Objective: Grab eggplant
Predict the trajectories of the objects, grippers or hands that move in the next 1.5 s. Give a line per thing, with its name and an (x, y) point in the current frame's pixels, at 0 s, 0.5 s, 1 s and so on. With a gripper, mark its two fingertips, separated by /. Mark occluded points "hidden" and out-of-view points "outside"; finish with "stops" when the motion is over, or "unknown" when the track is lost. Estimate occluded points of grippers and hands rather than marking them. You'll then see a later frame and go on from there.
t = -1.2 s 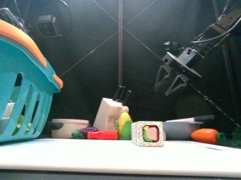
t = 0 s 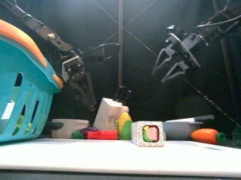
beige toy pot: (69, 129) (69, 129) (66, 129) (62, 129)
left gripper: (92, 111)/(95, 105) (87, 128)/(91, 125) (83, 134)/(89, 131) (79, 137)/(86, 133)

